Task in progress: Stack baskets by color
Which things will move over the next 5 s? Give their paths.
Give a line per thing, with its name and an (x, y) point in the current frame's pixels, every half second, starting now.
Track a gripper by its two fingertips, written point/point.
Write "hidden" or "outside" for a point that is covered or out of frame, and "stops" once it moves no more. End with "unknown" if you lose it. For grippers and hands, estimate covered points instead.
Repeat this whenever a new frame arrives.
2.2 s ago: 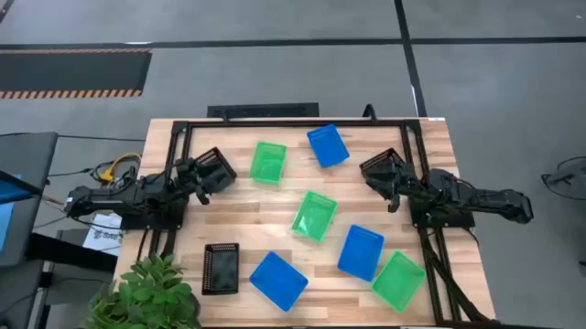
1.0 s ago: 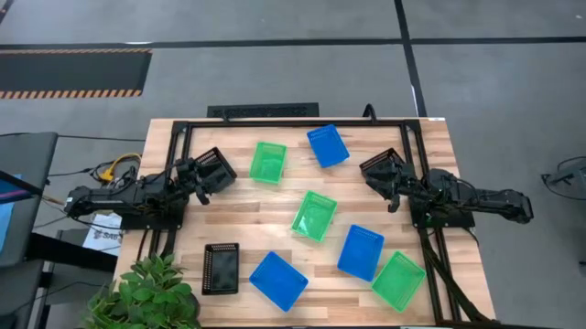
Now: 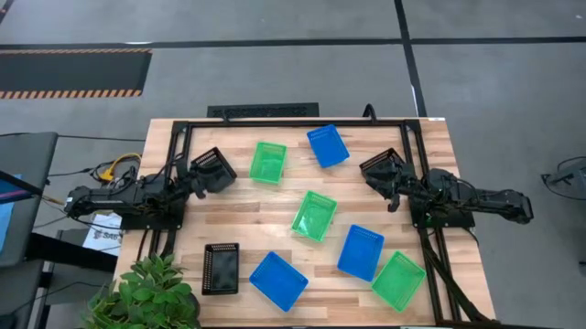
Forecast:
black basket: (214, 170) (214, 170) (214, 170) (214, 170) (214, 170) (214, 170) (214, 170) (213, 164) (214, 158) stops
robot's left gripper: (223, 167)/(225, 171) (217, 159)/(219, 160) (213, 152)/(206, 151) (219, 164)/(221, 166) (216, 175)/(227, 178) (201, 183)/(216, 185) (207, 191)/(222, 192) (202, 192)/(216, 189) (207, 185)/(220, 182) (224, 190)/(237, 189) (226, 163)/(240, 162)
robot's right gripper: (365, 182)/(366, 173) (376, 164)/(373, 161) (388, 151)/(384, 148) (363, 162)/(370, 158) (369, 187)/(378, 181) (369, 191)/(378, 185) (371, 189)/(379, 184) (370, 190)/(379, 184) (368, 189)/(376, 184) stops

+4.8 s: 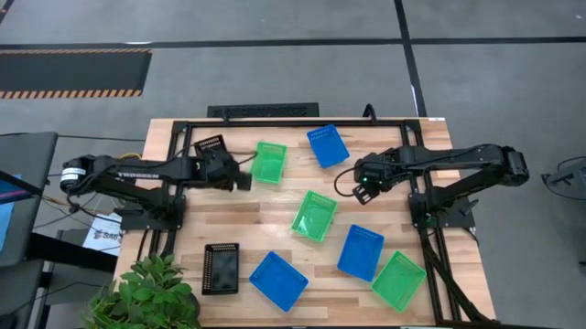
black basket: (212, 157) (214, 157) (224, 160) (232, 165) stops
black basket: (384, 169) (384, 169) (384, 169) (384, 169) (384, 169) (384, 168) (380, 158) (338, 137) (267, 125) (237, 152) (236, 155)
robot's left gripper: (235, 176)/(248, 177) (224, 163)/(238, 161) (239, 169)/(252, 170) (248, 176)/(259, 177) (237, 155)/(247, 153) (228, 150)/(237, 148) (214, 135)/(219, 133) (205, 131)/(210, 129) stops
robot's right gripper: (367, 189)/(375, 184) (365, 186)/(373, 181) (366, 182)/(373, 178) (363, 180)/(371, 176) (366, 180)/(373, 175) (368, 180)/(371, 178) (375, 174)/(375, 174) (319, 138)/(319, 138) (266, 159)/(266, 159) (244, 176)/(244, 175) (243, 178)/(243, 178)

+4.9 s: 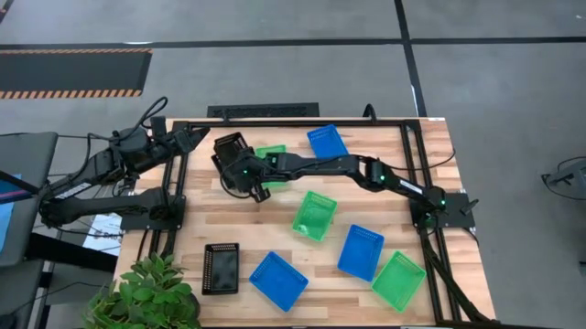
black basket: (233, 166) (237, 168) (241, 169) (246, 169) (248, 169) (249, 169) (249, 169) (249, 169) (250, 167) (255, 154) (257, 147)
black basket: (235, 154) (239, 159) (242, 162) (246, 165) (248, 167) (249, 167) (249, 167) (249, 168) (250, 166) (255, 153) (257, 146)
green basket: (273, 165) (276, 165) (278, 164) (281, 163) (282, 163) (282, 163) (282, 163) (282, 163) (283, 163) (287, 162) (288, 162)
robot's right gripper: (242, 176)/(241, 176) (246, 180)/(246, 180) (251, 182)/(250, 179) (253, 185)/(249, 175) (253, 190)/(248, 178) (261, 198)/(256, 189) (256, 190)/(252, 180) (258, 192)/(254, 183) (260, 187)/(258, 181) (258, 169)/(258, 168) (253, 159)/(254, 151)

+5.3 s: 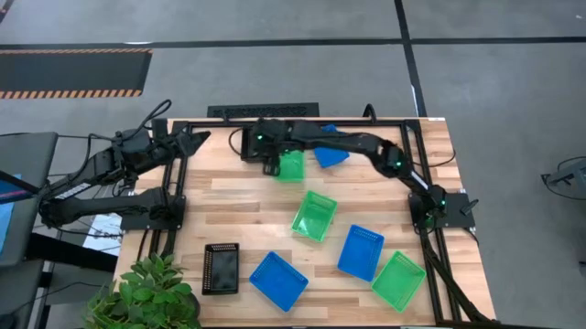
blue basket: (328, 146) (328, 146) (328, 146) (328, 146) (328, 146) (329, 148) (333, 148) (339, 148) stops
robot's right gripper: (265, 156)/(267, 143) (315, 152)/(324, 141) (336, 154)/(348, 148) (341, 148)/(353, 143) (335, 150)/(346, 145) (338, 157)/(348, 151) (347, 157)/(347, 156) (356, 158)/(358, 158) (353, 151)/(366, 148) (339, 141)/(352, 137) (311, 162)/(323, 158)

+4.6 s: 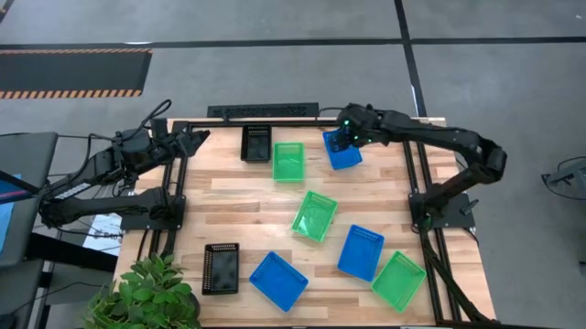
green basket: (288, 162) (288, 162) (288, 162) (288, 162) (288, 162) (289, 162) (290, 160) (293, 153) (296, 148) stops
robot's right gripper: (335, 142)/(348, 139) (308, 163)/(320, 158) (300, 158)/(312, 154) (304, 155)/(316, 151) (304, 155)/(316, 150) (298, 155)/(310, 151) (299, 157)/(307, 155) (306, 144)/(308, 144) (303, 137)/(306, 137) (299, 118)/(310, 116) (319, 158)/(328, 147)

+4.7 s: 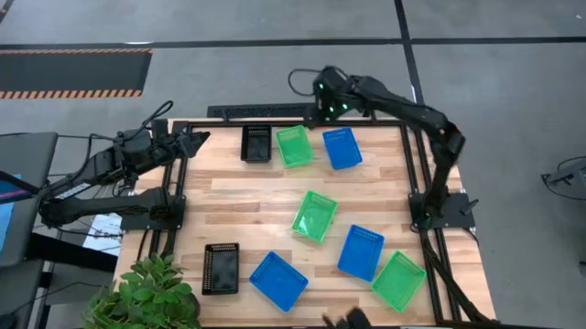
green basket: (314, 216) (315, 215) (315, 214) (315, 206) (308, 172) (306, 161) (304, 150) (301, 147) stops
robot's right gripper: (310, 122)/(321, 116) (321, 189)/(328, 177) (320, 202)/(325, 190) (324, 193)/(325, 192) (306, 137)/(306, 137) (299, 118)/(299, 117) (297, 124)/(297, 124) (296, 128)/(294, 124) (294, 126)/(292, 114) (321, 112)/(326, 100) (357, 158)/(365, 147)

